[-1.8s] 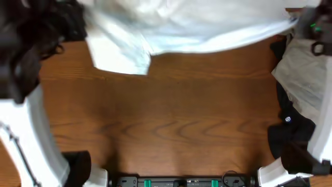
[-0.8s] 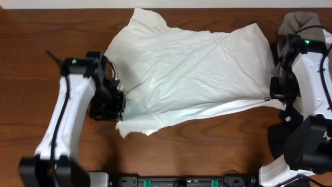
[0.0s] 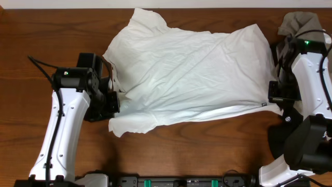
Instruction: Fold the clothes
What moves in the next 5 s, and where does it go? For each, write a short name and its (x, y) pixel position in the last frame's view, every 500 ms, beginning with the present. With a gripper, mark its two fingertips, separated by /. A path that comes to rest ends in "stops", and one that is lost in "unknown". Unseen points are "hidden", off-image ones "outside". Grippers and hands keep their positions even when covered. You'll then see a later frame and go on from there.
white t-shirt with black print: (188, 74) (186, 78) (189, 71) (190, 70) (190, 68) (190, 68) (190, 68) (190, 68) (189, 68) (188, 69) (186, 71)
robot's left gripper: (113, 117)/(113, 117) (112, 123)/(112, 123) (114, 83)/(115, 83) (119, 72)/(120, 72) (119, 57)/(119, 57) (117, 64)/(127, 61) (116, 79)/(126, 76) (108, 90)/(119, 86) (121, 87)/(129, 84) (109, 95)/(116, 91) (108, 103)/(113, 100)
robot's right gripper: (282, 110)/(282, 110) (281, 113)/(281, 113) (278, 88)/(278, 88) (273, 83)/(273, 83) (272, 80)/(272, 80) (270, 77)/(275, 79) (270, 80)/(274, 81) (258, 89)/(260, 90) (256, 91)/(259, 91) stops

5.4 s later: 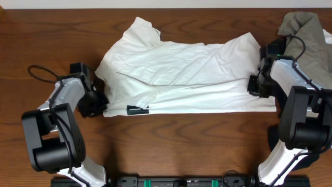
white t-shirt with black print: (183, 76) (182, 79) (182, 79) (182, 79) (182, 81) (179, 86) (178, 87) (176, 90) stops
robot's left gripper: (100, 114)/(103, 112) (96, 113)/(100, 111) (102, 94)/(106, 91) (120, 109)/(124, 107) (120, 113)/(123, 111) (117, 123)/(120, 120) (116, 124)/(119, 121) (106, 128)/(112, 123) (101, 110)/(116, 102) (94, 53)/(115, 49) (105, 53)/(123, 52)
robot's right gripper: (256, 97)/(259, 97) (256, 100)/(259, 101) (256, 100)/(259, 101) (256, 100)/(259, 101) (255, 104)/(260, 105) (255, 105)/(260, 106) (255, 111)/(259, 112) (256, 94)/(265, 96) (254, 66)/(266, 69) (257, 59)/(274, 62) (256, 68)/(272, 70)

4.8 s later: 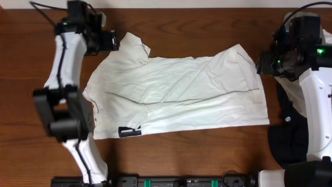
robot's left gripper: (101, 48)/(120, 46) (106, 50)/(123, 50) (107, 51)/(123, 51) (114, 53)/(117, 53) (117, 58)/(117, 58) (116, 50)/(116, 50) (116, 50)/(116, 50) (116, 51)/(116, 51) (116, 51)/(116, 51) (116, 52)/(116, 52) (111, 53)/(111, 53)
robot's right gripper: (256, 66)/(273, 69) (257, 69)/(272, 71) (257, 70)/(272, 72) (258, 72)/(271, 74) (258, 61)/(269, 63) (243, 51)/(253, 52) (231, 44)/(240, 46) (231, 44)/(239, 46) (231, 45)/(238, 47) (234, 49)/(234, 49) (245, 44)/(245, 44)

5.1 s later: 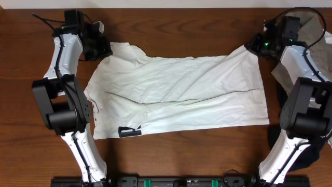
white t-shirt with black print: (175, 92) (175, 94) (176, 96) (178, 100) (180, 104) (182, 107) stops
robot's left gripper: (111, 52)/(112, 52) (104, 50)/(104, 50) (99, 59)/(99, 59) (98, 66)/(99, 66) (93, 82)/(94, 81) (89, 93)/(89, 92) (87, 100)/(88, 99) stops
robot's right gripper: (245, 45)/(245, 45) (251, 52)/(251, 52) (260, 63)/(260, 63) (268, 70)/(268, 70) (274, 76)/(274, 76) (273, 83)/(273, 83) (274, 92)/(274, 92) (261, 92)/(268, 94) (254, 95)/(260, 96) (251, 93)/(257, 95) (253, 93)/(253, 93)

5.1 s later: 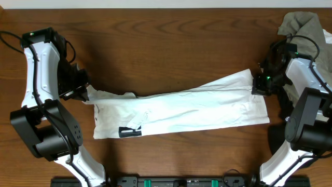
white t-shirt with black print: (182, 110) (182, 108) (182, 110) (183, 111) (182, 111) (181, 111) (181, 111) (181, 111) (178, 112) (173, 112) (170, 113)
robot's left gripper: (88, 101)/(88, 100) (84, 100)/(85, 99) (88, 110)/(88, 110) (97, 120)/(97, 119) (93, 120)/(93, 120) (87, 124)/(97, 119) (94, 111)/(102, 107) (112, 107)/(120, 105) (115, 118)/(123, 116) (105, 105)/(115, 102) (91, 105)/(100, 100)
robot's right gripper: (253, 92)/(253, 92) (264, 82)/(264, 82) (268, 87)/(268, 87) (268, 88)/(268, 88) (267, 96)/(268, 96) (266, 96)/(270, 96) (253, 91)/(253, 91) (240, 93)/(241, 93) (237, 109)/(237, 109) (233, 115)/(233, 115) (222, 115)/(222, 115)

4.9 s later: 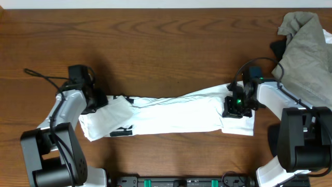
white t-shirt with black print: (170, 113) (173, 112) (175, 112) (175, 112) (175, 112) (174, 112) (185, 107) (188, 106) (178, 108) (171, 109) (168, 110)
robot's left gripper: (93, 105)/(103, 101) (94, 103)/(102, 98) (87, 88)/(97, 83) (101, 94)/(111, 91) (102, 96)/(112, 92) (102, 97)/(112, 93) (105, 108)/(113, 104) (103, 108)/(110, 105) stops
robot's right gripper: (223, 116)/(223, 116) (228, 115)/(228, 115) (243, 96)/(256, 100) (251, 101)/(268, 108) (249, 105)/(261, 110) (246, 107)/(246, 107) (256, 92)/(256, 92) (268, 78)/(268, 78) (220, 80)/(220, 80) (195, 94)/(195, 94) (185, 98)/(186, 97)

